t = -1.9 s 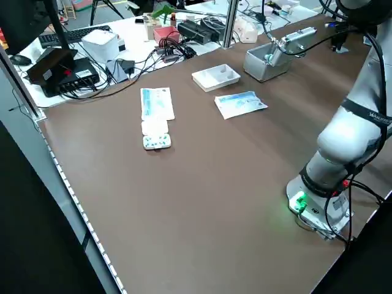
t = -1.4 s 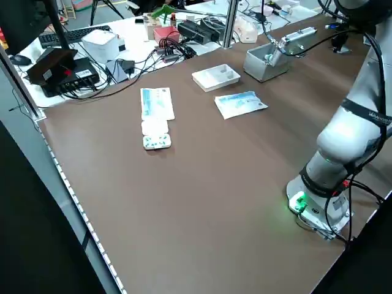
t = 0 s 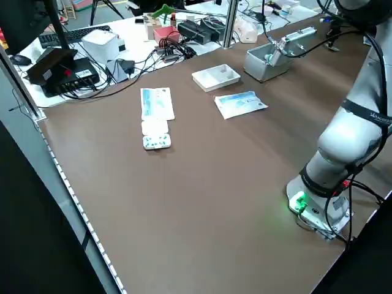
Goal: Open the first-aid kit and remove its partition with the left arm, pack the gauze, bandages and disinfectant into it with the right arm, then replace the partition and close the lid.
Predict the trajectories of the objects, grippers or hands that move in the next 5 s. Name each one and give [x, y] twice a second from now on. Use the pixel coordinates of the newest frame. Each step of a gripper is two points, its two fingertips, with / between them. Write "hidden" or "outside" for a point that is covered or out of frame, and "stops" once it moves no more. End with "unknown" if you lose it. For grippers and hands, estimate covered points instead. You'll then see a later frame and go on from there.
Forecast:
small grey flat packet: [333, 48] [320, 37] [307, 31] [295, 27] [284, 39] [273, 50] [271, 55] [268, 60] stops
black two-finger gripper: [329, 47]/[332, 46] [317, 32]/[320, 31] [305, 24]/[309, 24] [293, 22]/[296, 22] [284, 33]/[287, 33] [274, 44]/[277, 45] [277, 41]/[283, 42] [280, 37]/[290, 39] outside outside outside

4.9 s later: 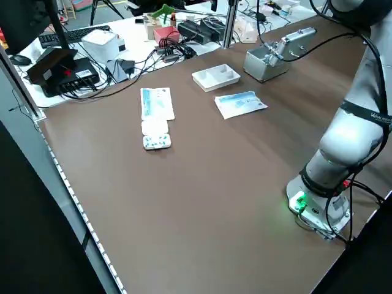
small blue and white packet: [370, 42] [370, 42] [370, 42] [370, 42] [370, 42] [370, 42] [370, 42] [370, 42] [367, 39] [360, 32] [352, 24]
black two-finger gripper: outside outside [362, 28]/[373, 31] [362, 33]/[373, 36] [363, 36]/[374, 39] [363, 39]/[374, 41] [364, 41]/[373, 42] [365, 42]/[371, 42] [363, 39]/[367, 38] [357, 31]/[361, 30] [351, 22]/[355, 22]

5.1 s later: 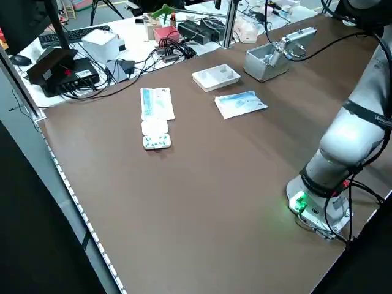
small blue and white packet: [350, 22] [331, 19] [312, 16] [295, 16] [285, 29] [275, 42] [270, 51] [270, 57] stops
black two-finger gripper: [350, 20]/[353, 20] [331, 17]/[335, 17] [313, 14]/[316, 14] [296, 14]/[299, 14] [286, 27]/[289, 26] [277, 39]/[280, 39] [272, 43]/[277, 45] [270, 41]/[279, 45] [253, 43]/[264, 45] [234, 45]/[248, 44] [216, 47]/[233, 43]

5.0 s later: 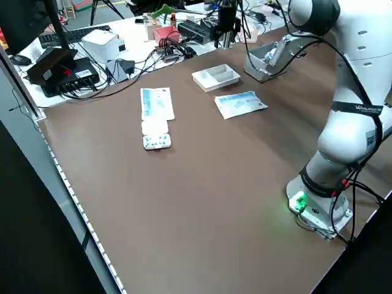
white partition tray: [216, 77] [216, 77] [216, 77] [216, 77] [216, 77] [215, 73] [213, 66] [212, 60] [225, 52] [242, 44] [257, 37]
black two-finger gripper: [216, 47]/[233, 43] [211, 64]/[227, 59] [209, 73]/[224, 68] [209, 80]/[222, 75] [211, 82]/[219, 79] [210, 77]/[217, 75] [209, 70]/[214, 68] [208, 63]/[211, 61] [221, 55]/[224, 54] [238, 47]/[241, 46] [253, 40]/[256, 40]

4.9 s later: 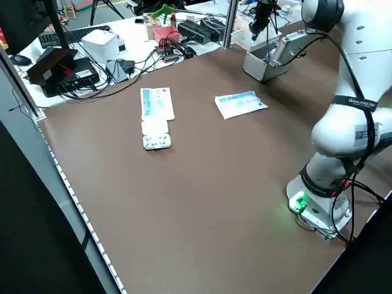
white partition tray: [256, 37] [261, 37] [267, 37] [272, 36] [272, 39] [271, 42] [271, 45] [272, 46] [272, 47] stops
black two-finger gripper: [252, 40]/[255, 40] [258, 40]/[261, 39] [263, 40]/[266, 39] [268, 39]/[271, 39] [268, 42]/[271, 41] [268, 45]/[271, 44] [268, 47]/[271, 47] [268, 48]/[272, 47] [269, 49]/[272, 48] stops

